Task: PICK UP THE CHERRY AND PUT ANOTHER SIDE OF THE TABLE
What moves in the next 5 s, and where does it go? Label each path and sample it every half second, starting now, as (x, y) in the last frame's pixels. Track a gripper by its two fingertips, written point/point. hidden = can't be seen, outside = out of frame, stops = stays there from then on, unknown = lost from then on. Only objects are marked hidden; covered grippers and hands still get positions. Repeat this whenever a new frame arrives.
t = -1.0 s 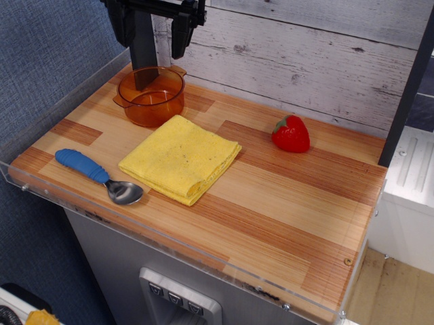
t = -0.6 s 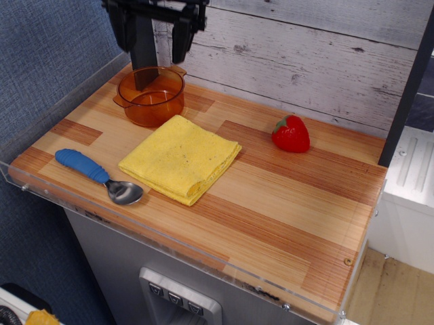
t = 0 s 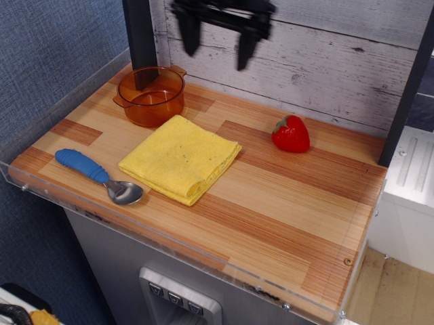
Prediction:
red toy strawberry: (291, 135) (291, 135) (291, 135) (291, 135) (291, 135) (290, 133) (289, 133) (281, 141) (268, 162) (273, 205) (271, 238)
black robot gripper: (191, 56)/(241, 70) (243, 83)/(290, 100) (269, 108)/(313, 125) (269, 123)/(312, 140) (266, 129)/(309, 146) (267, 132)/(306, 147) (267, 133)/(304, 148) (259, 140)/(297, 155) (244, 162)/(285, 177) (247, 204)/(293, 224) (243, 238)/(290, 259)

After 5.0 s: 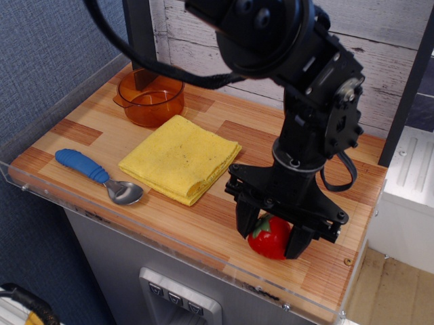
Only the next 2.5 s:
red toy strawberry: (271, 238) (267, 244) stops
black robot gripper: (243, 238)/(290, 259) (238, 244)/(289, 267) (233, 239)/(288, 265) (247, 194)/(305, 220) (284, 132)/(343, 158) (319, 103)/(378, 127)

